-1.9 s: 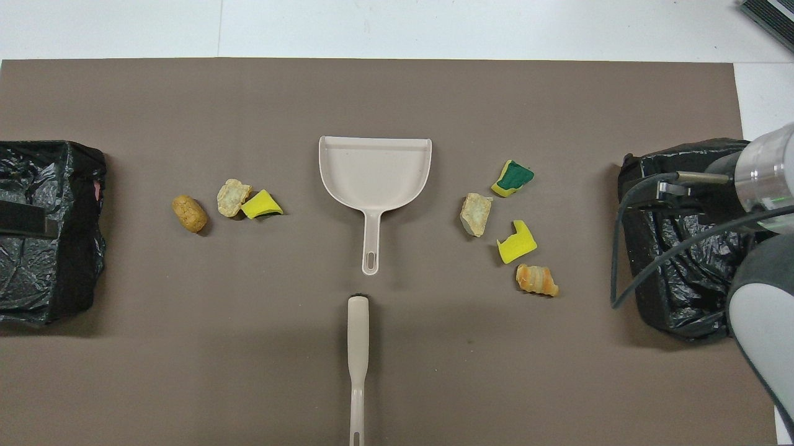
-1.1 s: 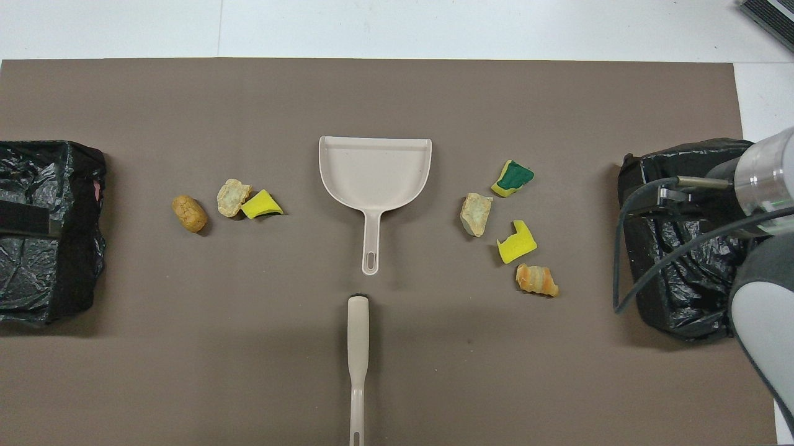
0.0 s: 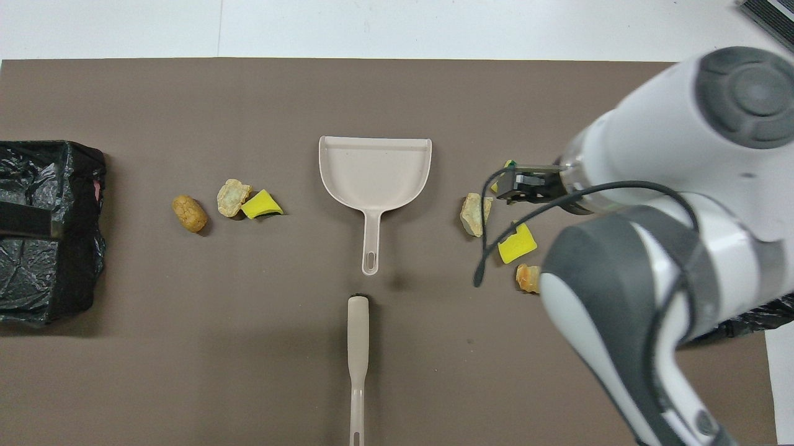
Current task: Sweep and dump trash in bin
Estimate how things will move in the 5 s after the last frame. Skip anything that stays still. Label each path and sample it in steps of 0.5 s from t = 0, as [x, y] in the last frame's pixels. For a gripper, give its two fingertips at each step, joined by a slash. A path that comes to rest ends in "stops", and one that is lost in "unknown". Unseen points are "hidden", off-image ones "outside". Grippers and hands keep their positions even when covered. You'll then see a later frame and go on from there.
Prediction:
beige dustpan: [375, 186] [375, 186] [375, 186] [375, 186] [382, 174] [385, 160] [385, 162] [397, 185] [404, 209] [400, 215] [396, 217]
robot's left gripper: [51, 232]/outside [53, 233]/outside [56, 238]/outside [56, 241]/outside [62, 245]/outside [160, 284]/[91, 286] [275, 346]/[214, 341] [331, 370]/[276, 367] [376, 387]/[327, 385] [377, 402]/[336, 399] [356, 408]/[343, 407]
robot's right gripper: [574, 204]/[512, 197] [432, 200]/[380, 194] [393, 213]/[347, 206] [386, 222]/[354, 218] [381, 217]/[366, 215] [406, 202]/[389, 204] [424, 192]/[411, 204] [450, 178]/[447, 194] [445, 188]/[448, 203] [439, 193]/[442, 208] [438, 196]/[440, 211]

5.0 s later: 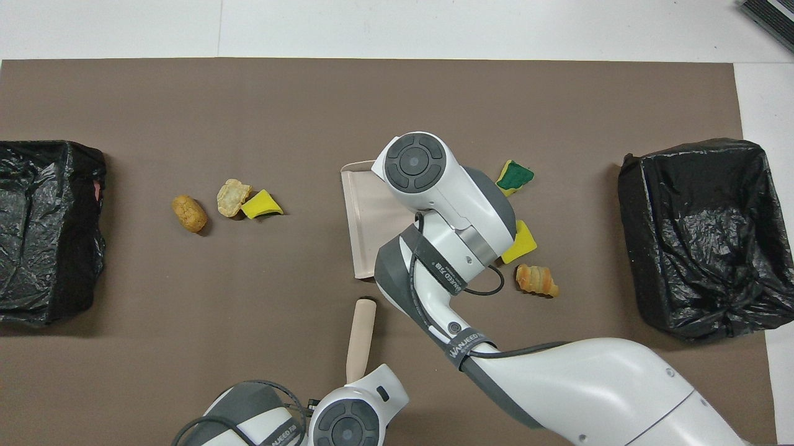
beige hand brush: [355, 370] [270, 333] [148, 264] [101, 216] [133, 212] [200, 235] [277, 238] [310, 245] [268, 243] [282, 244] [324, 247]
brown oval nugget: [190, 213] [190, 213] [190, 213] [190, 213] [195, 215] [231, 221] [303, 228] [338, 233] [327, 236] [335, 232] [352, 225]
small croissant piece: [233, 197] [233, 197] [233, 197] [233, 197] [233, 197] [248, 196] [301, 196] [334, 202] [338, 199] [348, 196] [359, 192]
yellow sponge wedge: [262, 204] [262, 204] [262, 204] [262, 204] [262, 204] [277, 203] [333, 198] [363, 191] [366, 190] [373, 189] [382, 189]
robot's left gripper: [355, 409]/[342, 407] [298, 395]/[284, 393] [171, 329]/[155, 330] [67, 240]/[50, 244] [132, 246]/[118, 246] [196, 269]/[183, 270] [283, 272]/[270, 274] [337, 280]/[324, 281] [292, 261]/[279, 265] [284, 297]/[271, 300] [332, 292]/[320, 294]

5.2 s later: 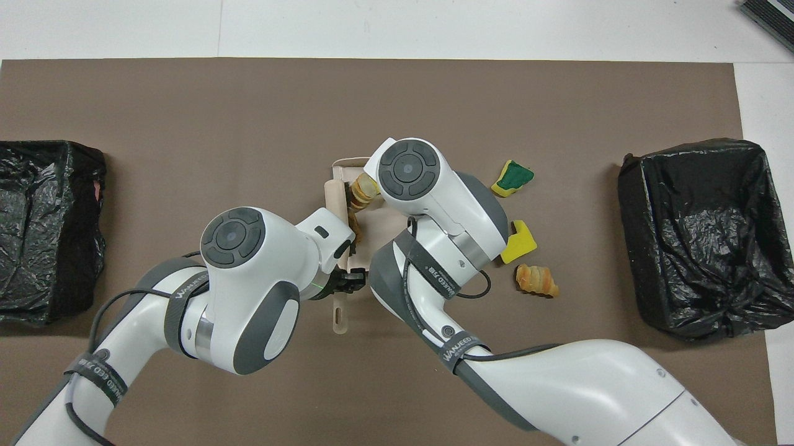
beige dustpan: [387, 216] [380, 212] [373, 208] [381, 190] [471, 163] [621, 182] [735, 217] [747, 222] [756, 218] [769, 218] [756, 208]
beige hand brush: [339, 248] [334, 249] [329, 250] [299, 260] [334, 322] [355, 352] [357, 355] [361, 357] stops
brown oval nugget: [357, 223] [358, 220] [359, 217] [366, 198] [456, 176] [611, 196] [731, 231] [723, 238] [699, 236] stops
small croissant piece: [363, 191] [360, 191] [356, 192] [366, 173] [455, 146] [605, 163] [721, 198] [708, 207] [682, 207] [683, 209] [685, 213]
yellow sponge wedge: [385, 188] [383, 188] [382, 187] [396, 171] [489, 146] [641, 162] [760, 195] [745, 204] [715, 205] [705, 203] [681, 198]
robot's left gripper: [345, 287]/[332, 288] [353, 288]/[340, 288] [339, 289]/[326, 290] [311, 297]/[297, 300] [345, 357]/[330, 360] [370, 391]/[356, 393] [367, 389]/[354, 391] [377, 384]/[345, 389] [357, 341]/[310, 353] [271, 288]/[220, 300] [174, 273]/[117, 277]
robot's right gripper: [428, 196]/[429, 212] [423, 197]/[424, 212] [418, 195]/[418, 211] [431, 181]/[430, 196] [531, 156]/[531, 173] [682, 162]/[684, 179] outside outside outside outside outside

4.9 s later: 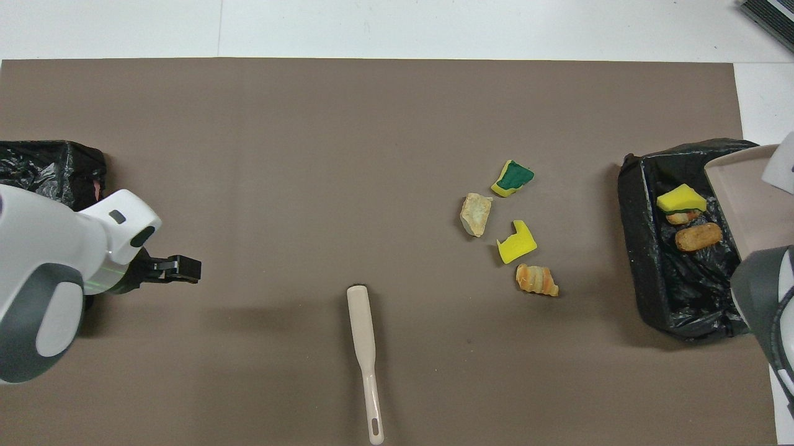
beige dustpan: [767, 213] [719, 191] [607, 149] [502, 121] [417, 123] [368, 152] [343, 168] [349, 168] [355, 164] stops
robot's left gripper: [196, 276]/[142, 281] [129, 267]/[63, 272] [74, 260]/outside [70, 253]/outside stops
robot's right gripper: outside outside [676, 161]/[667, 180] [531, 153]/[515, 164] [427, 172]/[411, 175] [368, 192]/[353, 191] [349, 209]/[334, 208] [358, 202]/[342, 202] [375, 188]/[346, 188] [380, 199]/[330, 198] [402, 308]/[350, 313]

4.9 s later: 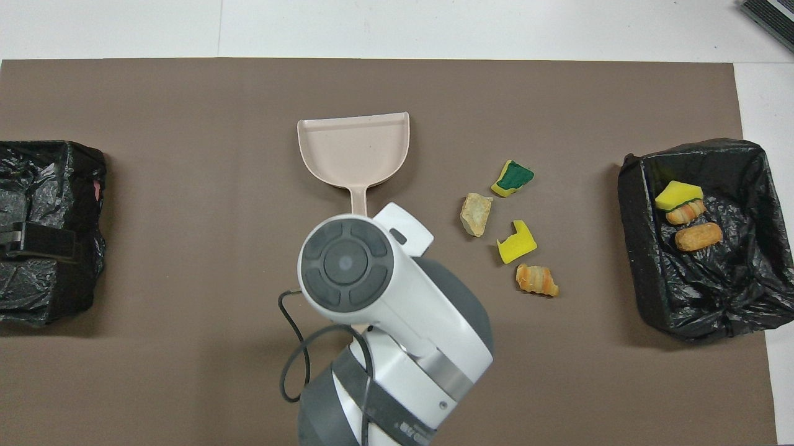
beige hand brush: [366, 358] [366, 358] [366, 358] [363, 359] [366, 351] [416, 345] [489, 319] [569, 310] [566, 325] [539, 298] [513, 236]
pale bread chunk: [475, 214] [475, 214] [475, 214] [475, 214] [475, 214] [475, 214] [475, 214] [475, 214] [475, 214] [475, 214] [460, 203]
green and yellow sponge piece: [512, 178] [512, 178] [512, 178] [512, 178] [512, 178] [512, 178] [512, 178] [512, 178] [512, 178] [512, 178] [505, 163]
notched yellow sponge piece: [517, 243] [517, 243] [517, 243] [517, 243] [517, 243] [517, 243] [517, 243] [517, 243] [517, 243] [517, 243] [492, 191]
striped croissant piece: [537, 280] [537, 280] [537, 280] [537, 280] [537, 280] [537, 280] [537, 280] [537, 280] [537, 280] [517, 271] [490, 221]
robot's left gripper: [70, 253]/outside [70, 253]/outside [70, 253]/outside [70, 253]/outside [70, 253]/outside [70, 253]/outside [70, 253]/outside [70, 254]/outside [179, 218]/[108, 215] [316, 187]/[262, 189] [382, 210]/[334, 217]
robot's right gripper: [398, 283]/[345, 287] [418, 364]/[370, 372] [392, 395]/[352, 407] [379, 398]/[366, 402] [380, 392]/[366, 395] [427, 394]/[412, 396] [488, 369]/[473, 367] [564, 354]/[549, 349] [565, 373]/[550, 367] [531, 342]/[519, 337] [501, 273]/[489, 268]

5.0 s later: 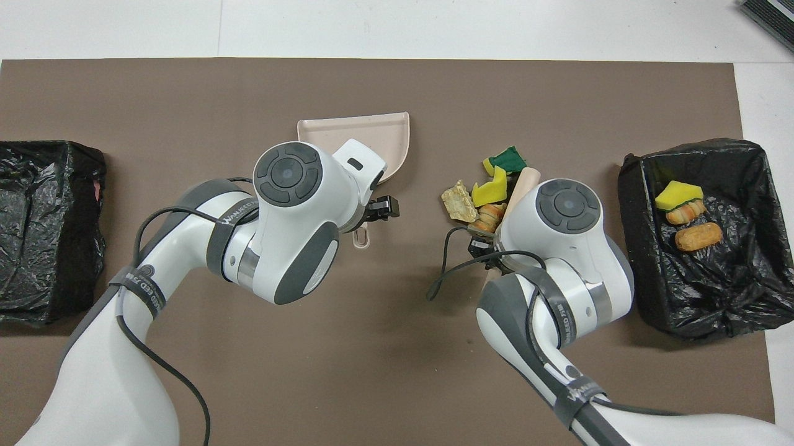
beige dustpan: [355, 164] [355, 164] [355, 164] [355, 162] [351, 151] [324, 174] [294, 207] [309, 222] [328, 230] stops
beige hand brush: [511, 233] [531, 214] [539, 207] [548, 198] [559, 186] [544, 197] [524, 211] [504, 221] [483, 232] [422, 256] [381, 278]
pale bread chunk: [459, 202] [459, 202] [459, 202] [459, 202] [459, 202] [457, 205] [456, 208] [446, 213] [435, 218] [393, 222] [362, 247]
green and yellow sponge piece: [505, 162] [505, 157] [505, 157] [505, 157] [505, 157] [494, 161] [481, 166] [469, 172] [456, 178] [403, 191] [353, 218]
notched yellow sponge piece: [490, 188] [490, 188] [490, 188] [490, 188] [490, 188] [486, 189] [482, 189] [470, 194] [456, 200] [400, 219] [351, 247]
striped croissant piece: [489, 218] [489, 218] [489, 218] [489, 218] [489, 218] [489, 218] [489, 218] [476, 227] [460, 237] [415, 247] [423, 261]
robot's left gripper: [382, 211]/[335, 219] [384, 224]/[338, 230] [373, 217]/[344, 221] [373, 220]/[346, 224] [351, 214]/[336, 213] [263, 205]/[248, 197] [206, 237]/[198, 223] [240, 271]/[233, 257] [258, 266]/[251, 252] stops
robot's right gripper: [501, 270]/[489, 265] [529, 256]/[515, 252] [543, 263]/[529, 263] [562, 233]/[548, 235] [577, 217]/[564, 221] [574, 222]/[561, 226] [548, 240]/[536, 244] [518, 257]/[505, 260] [492, 269]/[479, 268] [434, 294]/[421, 294] [384, 334]/[371, 335]

